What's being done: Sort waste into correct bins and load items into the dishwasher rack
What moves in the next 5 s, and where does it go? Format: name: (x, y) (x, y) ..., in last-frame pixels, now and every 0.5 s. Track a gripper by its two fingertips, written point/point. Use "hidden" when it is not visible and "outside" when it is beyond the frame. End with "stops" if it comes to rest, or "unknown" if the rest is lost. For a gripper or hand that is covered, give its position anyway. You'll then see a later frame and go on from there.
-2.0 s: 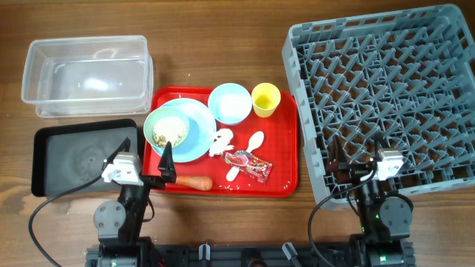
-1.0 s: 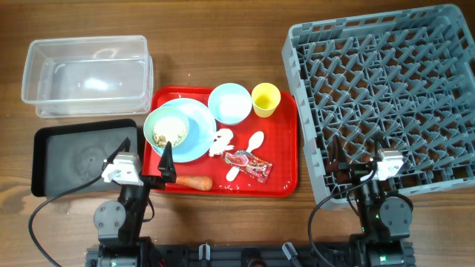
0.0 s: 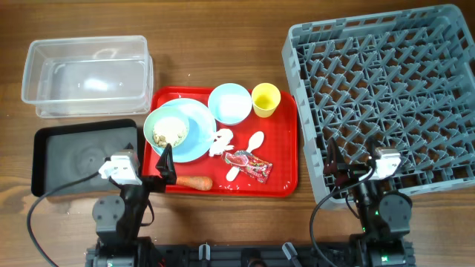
crumpled white napkin: (221, 142) (221, 142) hidden hidden (235, 139) hidden hidden hidden hidden hidden hidden
pale green bowl: (166, 128) (166, 128) (166, 128) (177, 131) stops
light blue plate: (183, 130) (183, 130) (183, 130) (194, 133) stops
rice and food scraps: (169, 131) hidden (169, 131) (180, 135) stops
robot's left gripper: (131, 144)/(168, 145) (165, 138)/(201, 137) (215, 139)/(245, 140) (226, 140)/(236, 140) (229, 137)/(229, 137) (226, 125)/(236, 125) (233, 140)/(240, 141) (171, 93)/(171, 93) (103, 79)/(130, 64) (125, 90)/(157, 79) (126, 78)/(162, 69)
robot's right gripper: (332, 139)/(368, 137) (332, 127)/(371, 130) (330, 124)/(368, 127) stops

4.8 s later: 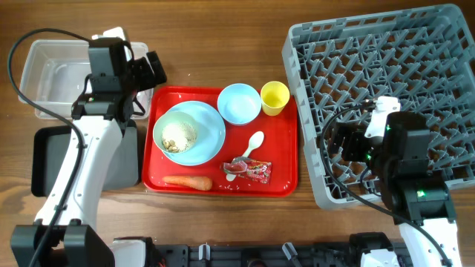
red candy wrapper: (247, 170) (247, 170) (247, 170) (246, 169) (226, 154) (160, 109) (120, 82) stops
robot's left gripper: (121, 71)/(157, 60) (154, 109)/(186, 99) (217, 131)/(250, 135) (225, 160)/(252, 174) (229, 150)/(229, 150) (108, 80)/(118, 75) (217, 109)/(244, 111) (237, 145)/(260, 153) (252, 69)/(282, 73) (260, 95)/(268, 96) (246, 73)/(246, 72)
robot's right gripper: (330, 125)/(368, 128) (330, 125)/(368, 128) (330, 125)/(368, 128) (330, 125)/(368, 128) (330, 125)/(368, 128) (330, 125)/(368, 128) (330, 125)/(368, 128) (329, 125)/(367, 128) (328, 131)/(365, 134) (327, 132)/(365, 135) (323, 111)/(359, 112)

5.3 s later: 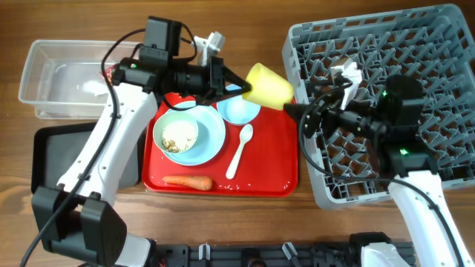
yellow cup: (268, 87) (279, 94) (298, 91) (438, 136) (423, 140) (423, 140) (423, 140) (423, 140) (423, 140) hidden (423, 140)
light blue bowl: (239, 104) (239, 104) (239, 104) (239, 104) (239, 104) (239, 104) (323, 56) (374, 27) hidden hidden (416, 80)
robot's left gripper: (250, 89)/(250, 89) (262, 95)/(262, 95) (219, 109)/(235, 103) (176, 113)/(195, 107) (174, 114)/(197, 107) (132, 117)/(159, 102) (126, 121)/(153, 104) (126, 120)/(153, 103) (126, 120)/(153, 104) (123, 122)/(155, 102) (108, 124)/(144, 102)
robot's right gripper: (284, 107)/(305, 86) (278, 115)/(286, 94) (295, 107)/(311, 103) (426, 131)/(445, 151) (413, 101)/(437, 126) (251, 96)/(276, 89) (266, 95)/(267, 95) outside (467, 78)/(469, 79) (400, 83)/(435, 88) (234, 125)/(268, 125)

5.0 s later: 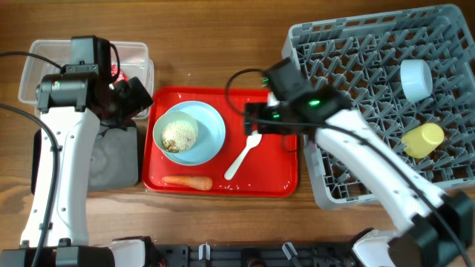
white plastic spoon: (243, 154) (244, 155) (251, 147) (264, 128) (268, 128) hidden hidden hidden (311, 110) stops
robot's left gripper: (109, 124)/(145, 102) (107, 126)/(143, 103) (107, 127)/(143, 105) (107, 127)/(143, 105) (107, 127)/(143, 105) (107, 127)/(143, 105) (107, 127)/(143, 105) (107, 127)/(143, 105) (152, 137)/(187, 123) (197, 133)/(213, 129) (200, 135)/(200, 135)
robot's right gripper: (244, 122)/(280, 122) (231, 147)/(252, 160) (243, 155)/(246, 157) (305, 106)/(315, 106) (260, 125)/(277, 122) (272, 137)/(273, 137) (330, 116)/(331, 116) (310, 115)/(325, 113) (276, 99)/(293, 95) stops

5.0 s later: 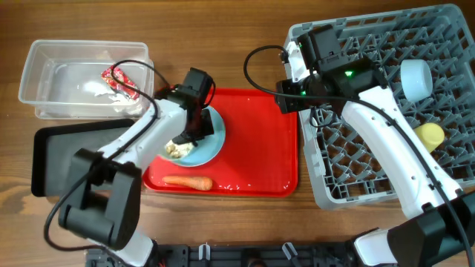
pale green bowl: (175, 139) (111, 139) (120, 138) (117, 133) (104, 133) (167, 120) (243, 119) (253, 124) (336, 77) (434, 24) hidden
rice and food scraps: (178, 143) (109, 142) (115, 152) (116, 156) (107, 159) stops
robot's left gripper: (198, 136)/(198, 136) (131, 123)/(131, 123) (124, 122)/(124, 122) (120, 130)/(120, 130) (101, 125)/(101, 125) (169, 115)/(169, 115) (266, 133)/(270, 134) (149, 141)/(179, 129) (142, 142)/(172, 127) stops
robot's right gripper: (276, 100)/(293, 96) (276, 101)/(294, 97) (276, 101)/(294, 97) (277, 102)/(294, 98) (277, 103)/(294, 99) (288, 111)/(304, 109) (328, 95)/(354, 103) (266, 106)/(283, 105) (303, 78)/(303, 78) (448, 38)/(448, 38) (364, 72)/(386, 70)

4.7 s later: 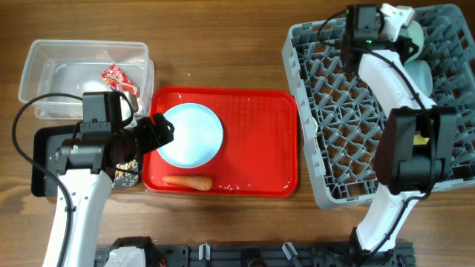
pale green bowl: (407, 40) hidden hidden (368, 59) hidden (368, 59) (368, 59) (368, 59) (368, 59) (368, 59) hidden
light blue plate: (189, 135) (189, 135) (195, 135) (262, 95) (356, 37) hidden (338, 55) stops
carrot: (189, 182) (189, 182) (189, 182) (189, 182) (189, 182) (189, 182) (189, 178) (192, 170) (111, 158) (81, 168) (77, 168)
robot's left gripper: (142, 142)/(172, 128) (141, 141)/(172, 126) (95, 170)/(121, 141) (93, 172)/(118, 142) (94, 171)/(119, 141) (104, 167)/(128, 138) (184, 182)/(207, 154) (191, 178)/(200, 165) (132, 137)/(135, 132) (78, 172)/(79, 164) (104, 101)/(133, 80)
robot's right gripper: (414, 48)/(414, 48) (327, 39)/(366, 38) (209, 133)/(227, 130) (285, 83)/(285, 83) (387, 64)/(388, 64) (284, 78)/(324, 72) (265, 89)/(303, 81) (266, 91)/(304, 83) (266, 92)/(304, 84) (267, 93)/(305, 85) (283, 66)/(319, 68)

